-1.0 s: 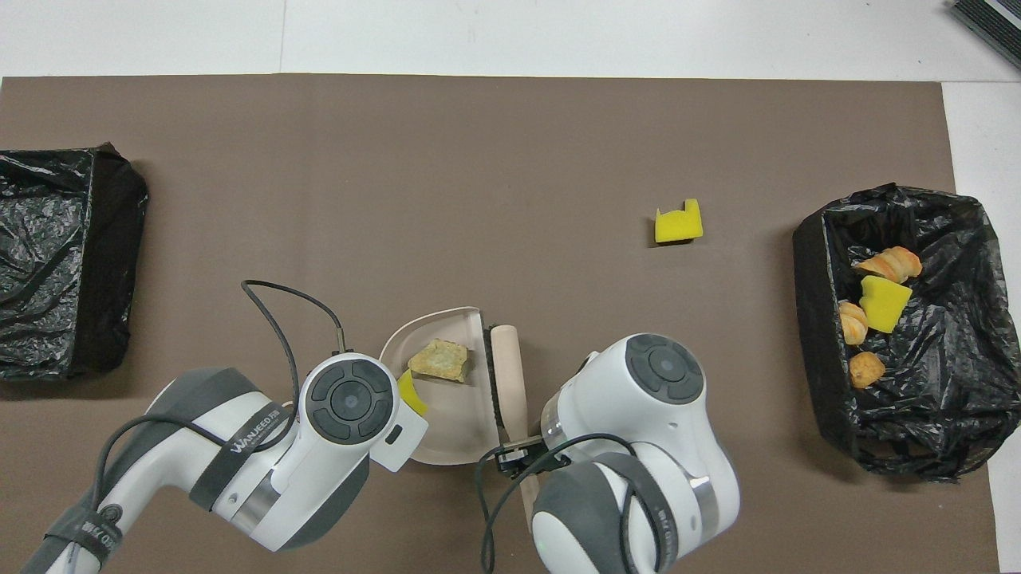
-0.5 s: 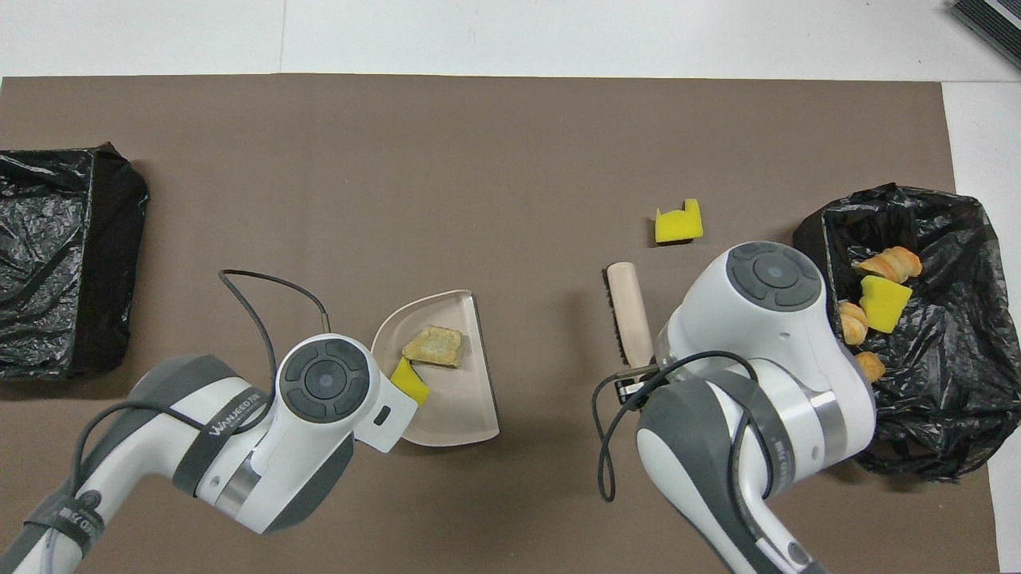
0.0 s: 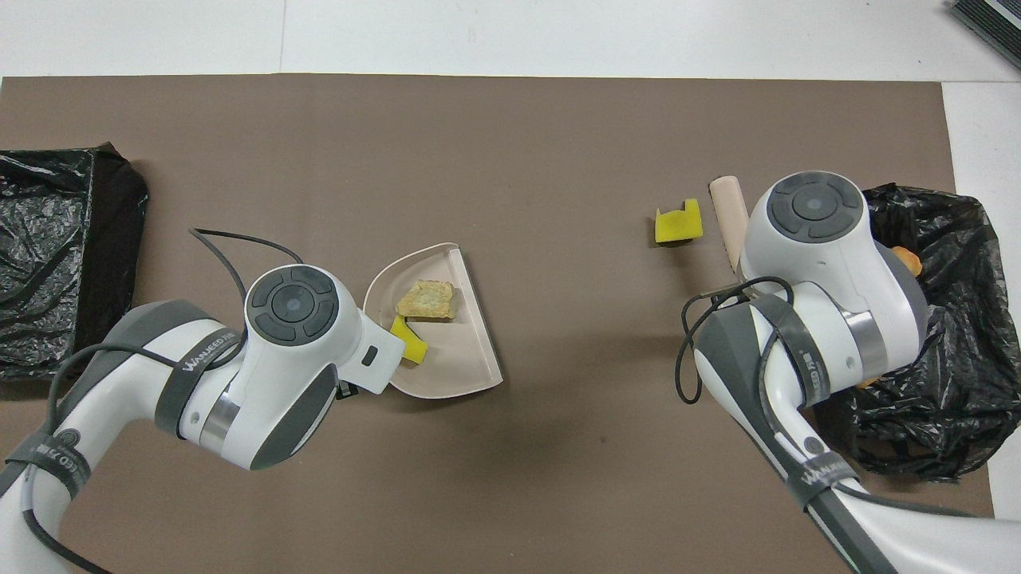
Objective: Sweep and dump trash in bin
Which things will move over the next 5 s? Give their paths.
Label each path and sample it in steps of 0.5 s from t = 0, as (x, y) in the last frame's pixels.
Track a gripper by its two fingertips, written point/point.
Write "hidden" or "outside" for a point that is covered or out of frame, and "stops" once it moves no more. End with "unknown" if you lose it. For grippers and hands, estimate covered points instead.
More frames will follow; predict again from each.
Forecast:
beige dustpan: (416, 330) (421, 317) (423, 316) (429, 321) (432, 325) (429, 331) (370, 301) (229, 272) (78, 264) (12, 265) (6, 242)
beige hand brush: (747, 271) (709, 264) (617, 301) (543, 329) (510, 326) (554, 308) (613, 320) (567, 354) hidden (465, 455) (462, 460)
notched yellow sponge piece: (678, 223) (647, 237) (573, 269) (497, 310) (462, 346) (456, 367) (400, 339) (263, 316) (113, 316) (6, 330) hidden
small yellow sponge block: (407, 341) (411, 329) (414, 330) (418, 334) (419, 327) (418, 325) (362, 292) (221, 265) (89, 262) hidden hidden
tan bread piece: (426, 300) (430, 285) (430, 285) (434, 292) (436, 297) (440, 304) (392, 274) (254, 245) (123, 238) hidden (21, 266)
robot's left gripper: (343, 360)/(337, 340) (348, 345)/(342, 326) (353, 348)/(345, 330) (357, 353)/(350, 335) (357, 355)/(351, 336) (353, 352)/(350, 333) (292, 316)/(291, 295) (131, 294)/(129, 271) outside outside outside
robot's right gripper: (766, 308)/(748, 312) (751, 285)/(735, 291) (651, 320)/(637, 326) (572, 358)/(558, 364) (509, 374)/(494, 377) (570, 354)/(554, 356) (630, 360)/(612, 362) (590, 395)/(572, 397) (500, 477)/(482, 478) (479, 500)/(461, 501) (478, 504)/(461, 506)

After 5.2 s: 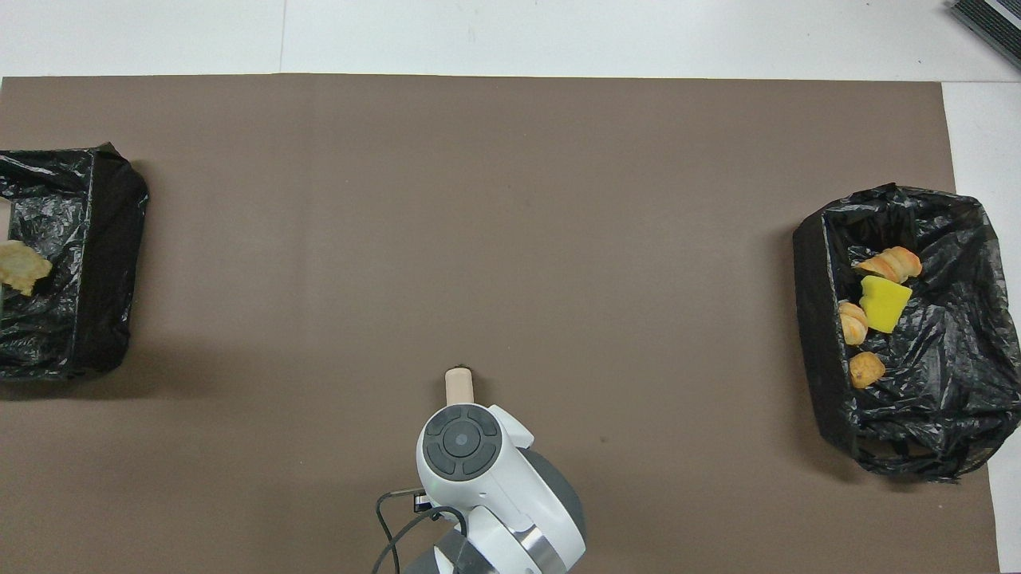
beige dustpan: (3, 231) hidden (29, 254) (116, 253) (298, 257) (429, 254) (466, 239) (478, 243) stops
tan bread piece: (21, 266) (50, 240) hidden hidden (51, 239) (51, 239) (51, 239) (51, 239) (51, 239) hidden (51, 239)
robot's left gripper: outside outside outside outside (248, 313)/(234, 297) (408, 325)/(388, 318) (450, 293)/(430, 290) (474, 309)/(455, 307) (470, 293)/(418, 287) (318, 274)/(249, 265) (171, 278)/(88, 263)
robot's right gripper: (477, 505)/(460, 507) (483, 502)/(446, 506) (531, 430)/(465, 426) (659, 338)/(593, 333) (816, 278)/(746, 274) (905, 256)/(828, 253) (979, 233)/(897, 233) outside/(930, 252) (1016, 261)/(926, 257) (962, 259)/(875, 261) (964, 266)/(876, 268)

